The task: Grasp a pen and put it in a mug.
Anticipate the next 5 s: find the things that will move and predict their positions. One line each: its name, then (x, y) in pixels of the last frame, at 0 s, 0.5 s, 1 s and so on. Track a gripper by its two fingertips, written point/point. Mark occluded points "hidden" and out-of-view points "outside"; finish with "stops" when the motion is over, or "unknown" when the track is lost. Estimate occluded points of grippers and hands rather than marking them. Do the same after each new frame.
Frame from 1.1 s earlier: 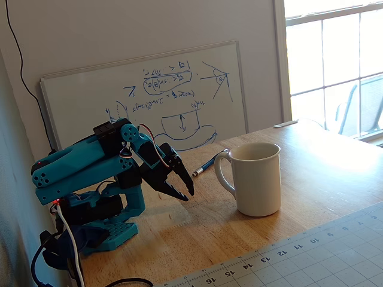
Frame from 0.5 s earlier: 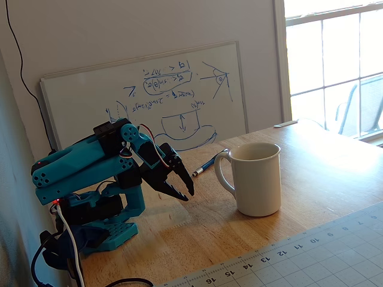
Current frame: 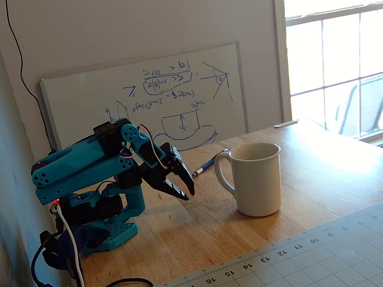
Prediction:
blue pen with silver ends: (211, 162) (211, 162) (211, 162) (211, 162) (211, 162) (211, 162) (209, 162) (215, 155) (227, 115) (237, 116) (246, 117)
black robot gripper: (188, 200)/(193, 195) (190, 172)/(200, 172) (193, 149)/(208, 152) (199, 148)/(213, 152) (206, 155)/(220, 159) (208, 160)/(220, 163) (210, 162)/(215, 163) (216, 155)/(220, 156) (230, 114)/(232, 115) (240, 114)/(242, 116) (249, 114)/(251, 116)

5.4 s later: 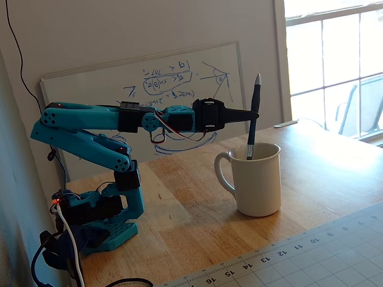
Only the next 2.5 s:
blue pen with silver ends: (254, 117) (250, 164) (244, 164) stops
black robot gripper: (257, 115)/(259, 117) (260, 108)/(263, 109) (240, 90)/(239, 83) (220, 129)/(221, 123) (201, 168)/(203, 163) (185, 199)/(188, 194)

